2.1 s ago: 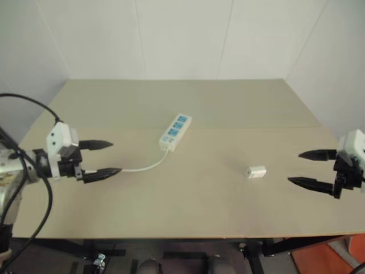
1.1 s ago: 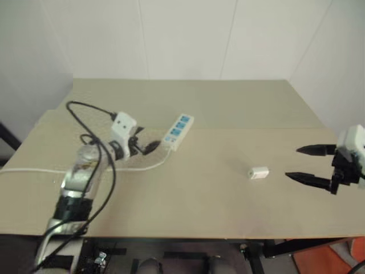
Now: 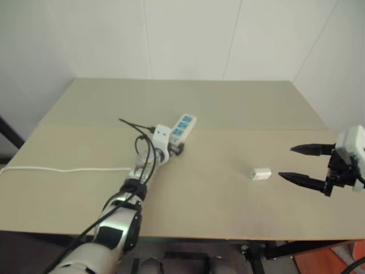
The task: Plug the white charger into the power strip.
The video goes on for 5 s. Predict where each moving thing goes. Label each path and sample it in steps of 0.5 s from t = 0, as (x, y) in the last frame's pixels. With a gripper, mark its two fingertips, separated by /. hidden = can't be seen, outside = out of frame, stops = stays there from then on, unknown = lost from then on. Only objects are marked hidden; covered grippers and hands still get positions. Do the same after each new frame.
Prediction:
white power strip with blue sockets: (181, 132) (182, 132) (194, 138) (198, 164) (197, 184) (197, 189) (197, 191) (196, 191) (196, 189) stops
white charger: (261, 174) (262, 175) (262, 175) (259, 173) (259, 173) (259, 173) (258, 173) (250, 166) (211, 143) (186, 159) (181, 169)
left gripper: (166, 139)/(184, 144) (168, 140)/(186, 143) (178, 140)/(192, 151) (177, 160)/(187, 176) (175, 174)/(179, 195) (176, 178)/(180, 201) (175, 179)/(179, 202) (174, 180)/(179, 203) (175, 177)/(179, 200) stops
right gripper: (290, 149)/(278, 174) (288, 147)/(275, 172) (285, 147)/(272, 172) (274, 151)/(266, 176) (259, 158)/(258, 182) (251, 164)/(253, 186) (250, 166)/(251, 183) (242, 161)/(243, 172) (205, 139)/(203, 148) (181, 153)/(177, 160) (176, 163)/(172, 171)

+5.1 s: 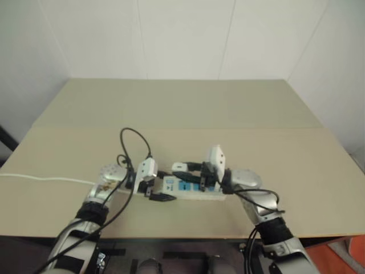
white charger: (180, 171) (180, 171) (180, 172) (179, 174) (179, 175) (182, 176) (184, 177) stops
right gripper: (176, 165)/(172, 173) (176, 166)/(172, 173) (175, 166)/(172, 174) (175, 168)/(171, 176) (175, 169)/(172, 177) (178, 170)/(174, 179) (180, 171)/(176, 180) (179, 172)/(176, 181) stops

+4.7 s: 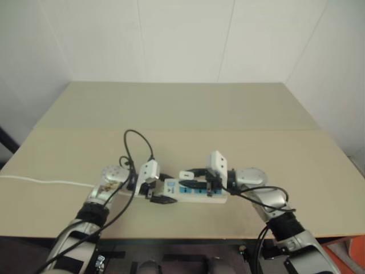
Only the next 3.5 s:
right gripper: (182, 173)/(179, 183) (181, 173)/(177, 183) (180, 173)/(176, 183) (181, 174)/(177, 183) (180, 173)/(176, 183) (180, 173)/(177, 183) (182, 171)/(178, 192) (190, 169)/(185, 191)

